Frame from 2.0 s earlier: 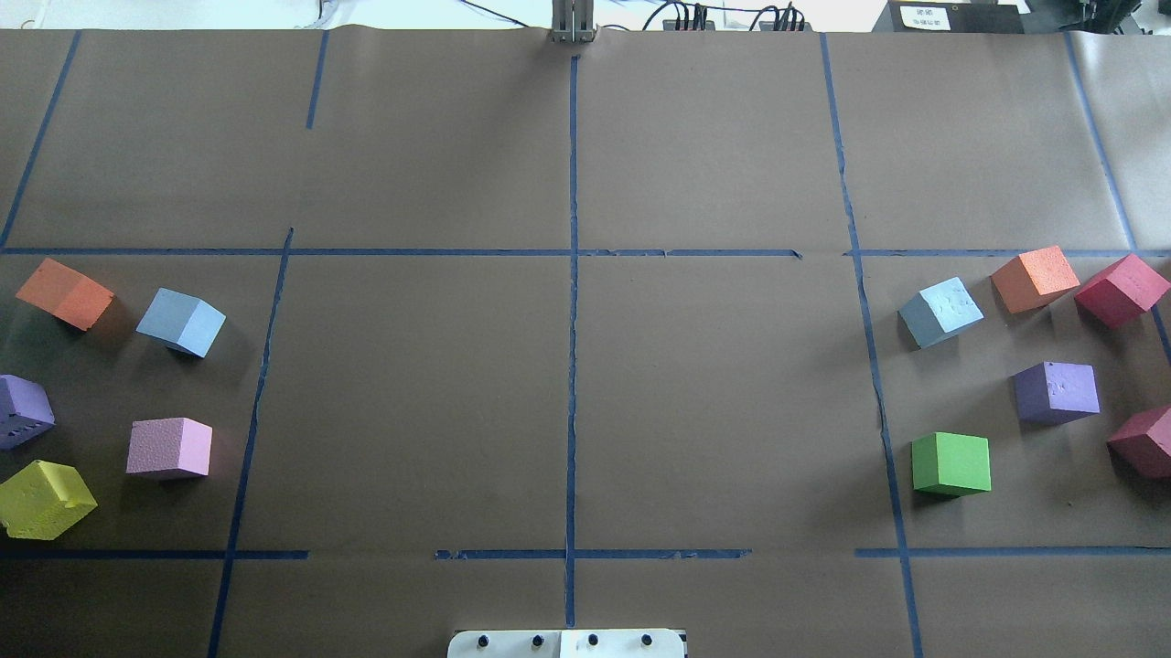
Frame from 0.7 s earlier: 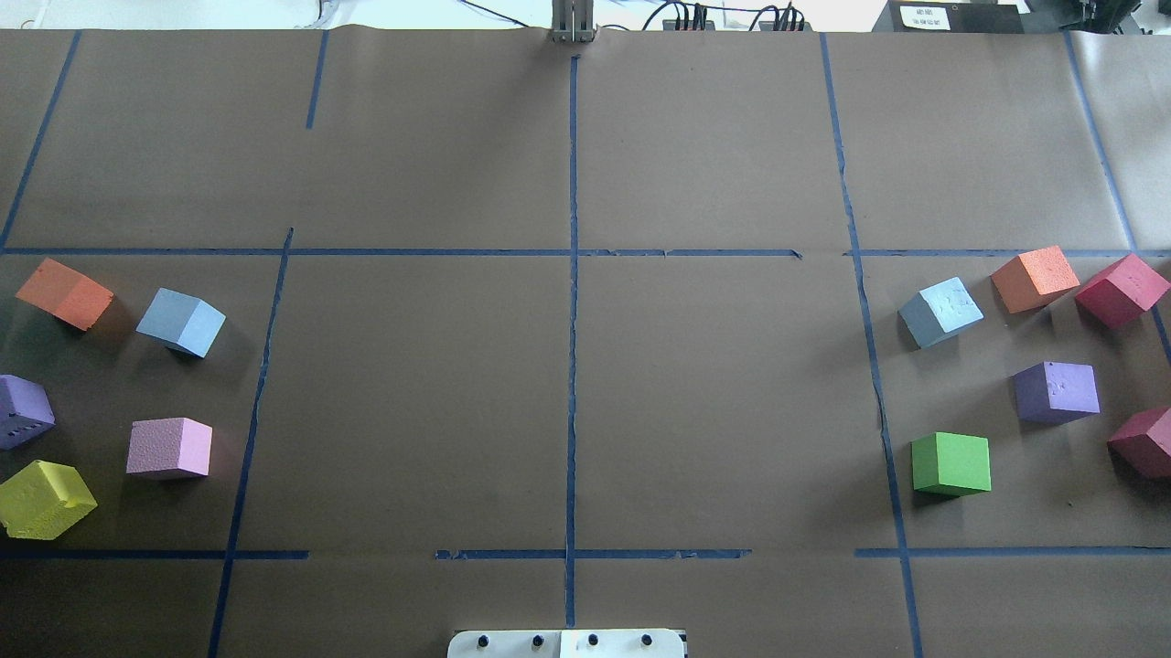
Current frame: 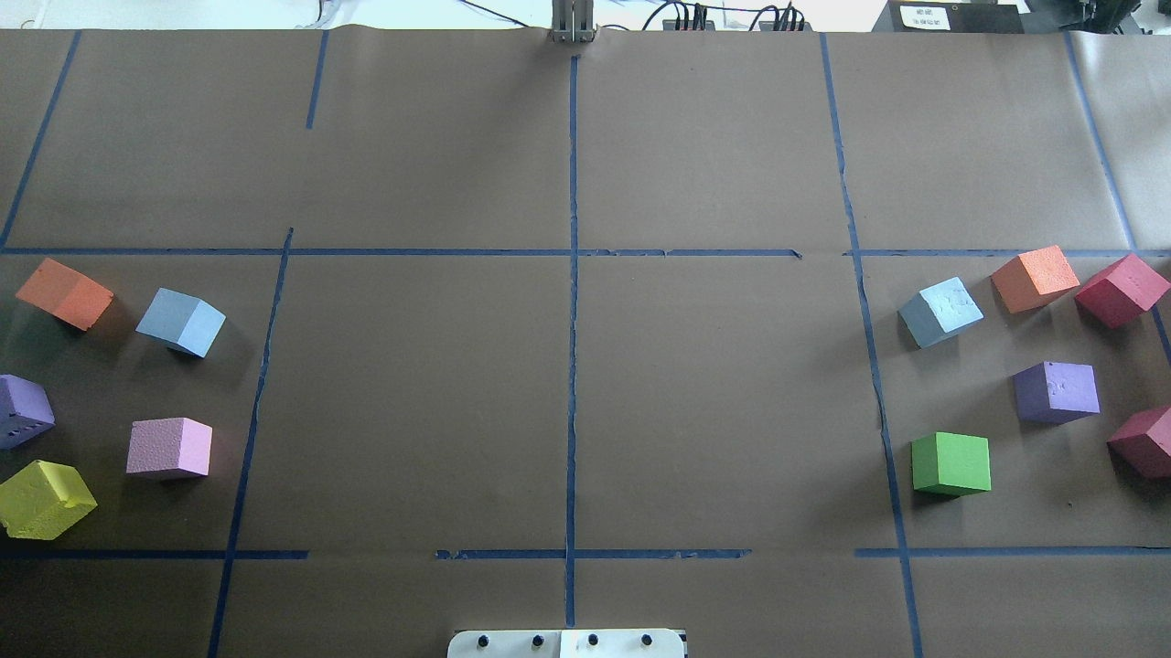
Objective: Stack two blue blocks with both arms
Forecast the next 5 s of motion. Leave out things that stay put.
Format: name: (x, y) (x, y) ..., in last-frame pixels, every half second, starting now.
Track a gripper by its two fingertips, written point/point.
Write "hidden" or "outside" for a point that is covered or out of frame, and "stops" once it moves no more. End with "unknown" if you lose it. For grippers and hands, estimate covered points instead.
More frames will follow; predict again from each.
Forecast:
light blue block: (940, 313) (940, 313) (940, 313) (940, 313) (940, 313) (911, 307) (810, 287) (668, 315) (587, 336) (579, 349) (574, 355)
robot's right gripper: outside (1127, 260)/outside (1009, 276)/(1067, 261) (930, 298)/(989, 285) (915, 319)/(973, 304) (902, 318)/(942, 306) (780, 285)/(818, 279) (611, 309)/(652, 314) (566, 327)/(604, 334) (559, 343)/(596, 349) (556, 352)/(595, 356)

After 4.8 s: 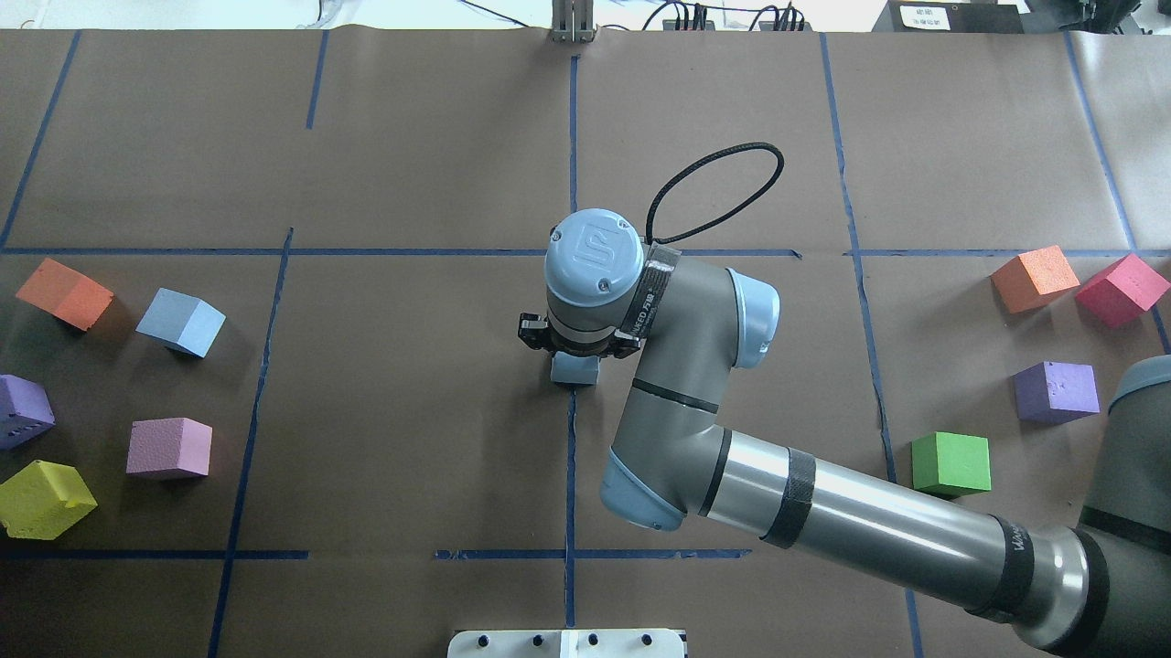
light blue block: (181, 322) (181, 322) (181, 322) (181, 322) (181, 322) (181, 322) (187, 317) (284, 309) (403, 308) (473, 314) (543, 320)
robot's left gripper: outside outside (5, 246)/(59, 263) (111, 284)/(167, 306) (143, 303)/(200, 325) (157, 317)/(214, 339) (166, 324)/(214, 344) (223, 299)/(258, 311) (409, 325)/(451, 333) (520, 333)/(563, 339) (530, 328)/(571, 332)
robot's right gripper: (559, 349)/(596, 353) (549, 351)/(597, 353) (580, 307)/(652, 313) (689, 263)/(760, 266) (714, 264)/(784, 264) (716, 266)/(786, 266) (716, 267)/(786, 267) (732, 252)/(803, 252) (813, 227)/(884, 223) (845, 224)/(915, 220) (844, 224)/(912, 219)

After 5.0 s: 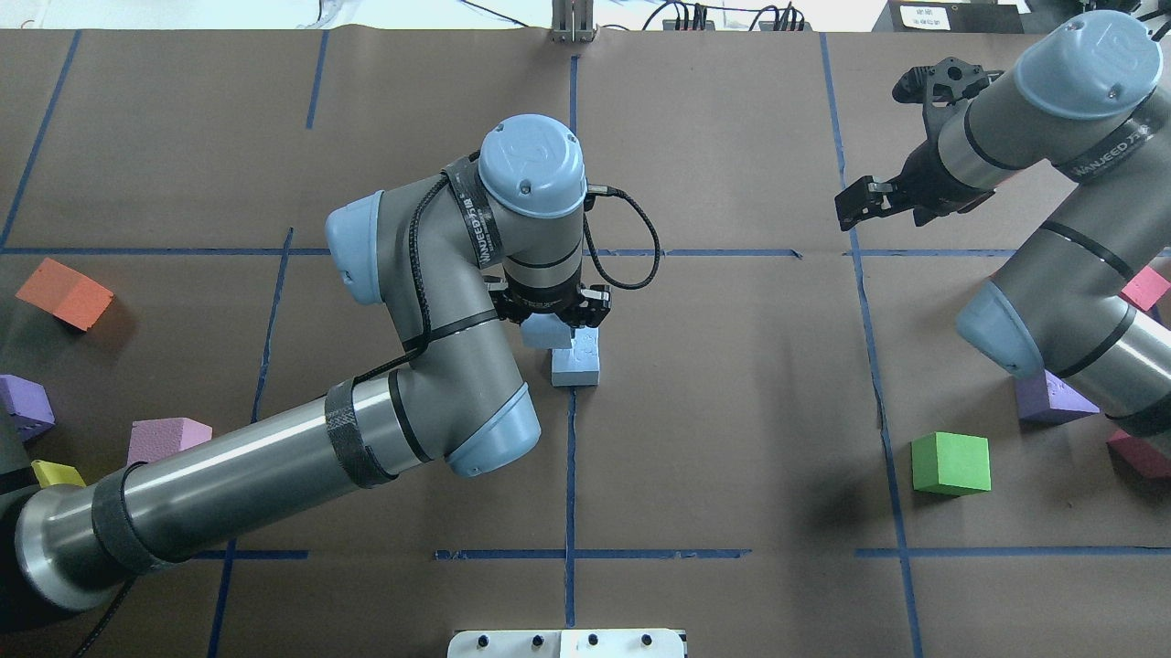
light blue block: (547, 320) (556, 327) (565, 334) (573, 340) stops
robot's left gripper: (530, 328)/(571, 332) (544, 343)/(585, 345) (555, 364)/(597, 366) (555, 356)/(596, 359) (553, 356)/(595, 359) (554, 356)/(597, 359) (539, 330)/(614, 333) (375, 253)/(458, 259) (93, 190)/(165, 217) outside outside
robot's right gripper: (843, 224)/(911, 219) (839, 223)/(905, 219) (839, 224)/(904, 220) (839, 225)/(904, 220) (839, 226)/(904, 221) (839, 226)/(904, 221) (842, 227)/(907, 223) (914, 190)/(979, 189) (1104, 151)/(1166, 149) outside outside

